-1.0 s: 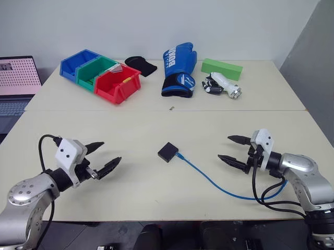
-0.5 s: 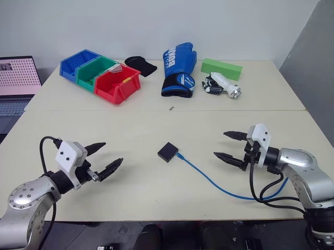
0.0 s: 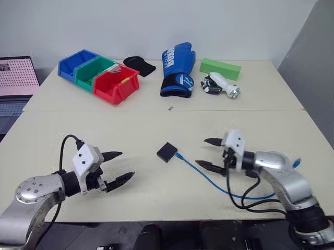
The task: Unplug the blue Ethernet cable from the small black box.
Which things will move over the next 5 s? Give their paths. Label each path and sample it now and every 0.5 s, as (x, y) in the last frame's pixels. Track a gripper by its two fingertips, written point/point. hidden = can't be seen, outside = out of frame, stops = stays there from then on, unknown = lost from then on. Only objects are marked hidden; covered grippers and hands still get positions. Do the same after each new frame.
small black box: (168, 152) (168, 152) (168, 152) (166, 137) (158, 144) (158, 146) (158, 147) (158, 150) (156, 151) stops
blue Ethernet cable: (241, 197) (241, 197) (241, 197) (238, 181) (235, 172) stops
left gripper: (123, 153)/(135, 172) (120, 153)/(129, 173) (118, 148)/(129, 166) (134, 144)/(142, 155) (155, 141)/(159, 149) (156, 143)/(159, 150) (157, 145)/(159, 151) (158, 147)/(160, 153) (156, 147)/(158, 154) stops
right gripper: (204, 140)/(195, 161) (183, 144)/(173, 162) (177, 148)/(174, 155) (175, 132)/(174, 137) (167, 134)/(168, 141) (170, 134)/(171, 146) (173, 133)/(175, 151) (174, 137)/(174, 155) (169, 141)/(166, 154) (166, 138)/(164, 150) (165, 140)/(163, 148)

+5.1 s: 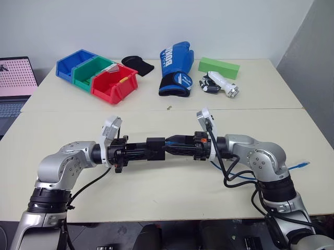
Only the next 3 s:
small black box: (156, 149) (155, 150) (153, 148) (146, 142) (130, 137) (115, 132) (105, 129)
blue Ethernet cable: (235, 174) (237, 171) (244, 173) (262, 174) stops
left gripper: (156, 146)/(157, 153) (155, 147)/(157, 154) (153, 145)/(155, 151) (146, 140)/(149, 145) (129, 136)/(135, 140) (112, 131)/(122, 134) (98, 131)/(115, 132)
right gripper: (165, 140)/(163, 147) (167, 144)/(167, 146) (181, 139)/(180, 141) (208, 120)/(207, 123) (197, 122)/(195, 130) (185, 123)/(182, 138) (178, 124)/(175, 142)

